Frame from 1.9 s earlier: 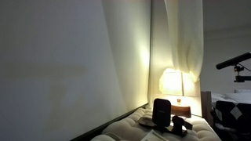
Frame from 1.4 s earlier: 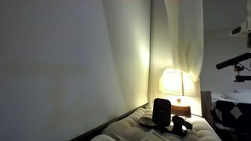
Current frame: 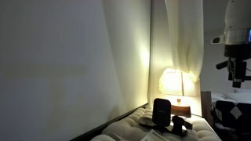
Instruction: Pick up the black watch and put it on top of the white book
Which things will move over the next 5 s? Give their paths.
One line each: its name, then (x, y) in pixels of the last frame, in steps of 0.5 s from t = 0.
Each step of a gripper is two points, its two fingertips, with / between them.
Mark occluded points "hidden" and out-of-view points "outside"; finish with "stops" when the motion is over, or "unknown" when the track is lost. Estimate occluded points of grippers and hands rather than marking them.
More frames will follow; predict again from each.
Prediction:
gripper: (231, 80)/(235, 87) (221, 81)/(232, 92) (211, 76)/(225, 89) (209, 78)/(226, 93) (202, 87)/(213, 100) (198, 96)/(203, 107) (197, 97)/(202, 108) (194, 99)/(202, 110) (188, 108)/(201, 119) (186, 112)/(202, 124) (182, 114)/(201, 127)

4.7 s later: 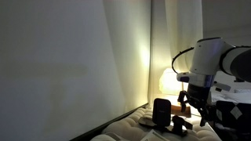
gripper: (183, 112)/(201, 125) (183, 116)/(202, 129) (183, 120)/(202, 133) (184, 123)/(204, 136) (186, 124)/(207, 135) (185, 124)/(206, 134) (183, 125)/(206, 134) (182, 125)/(205, 134) (182, 125)/(205, 134) (182, 127)/(206, 136) (183, 129)/(204, 137)

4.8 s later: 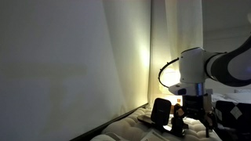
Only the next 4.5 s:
black watch: (179, 124) (178, 124) (177, 124) (176, 121) (174, 113) (173, 110) (174, 121) (175, 131) (167, 132) (165, 138)
gripper: (182, 128)/(206, 137) (185, 132)/(198, 137) (188, 134)/(189, 134) (184, 129)/(185, 129) (176, 114)/(176, 115) (175, 113)/(175, 113) (181, 125)/(182, 125) (183, 134)/(183, 134) (173, 136)/(174, 136) (154, 127)/(167, 130)

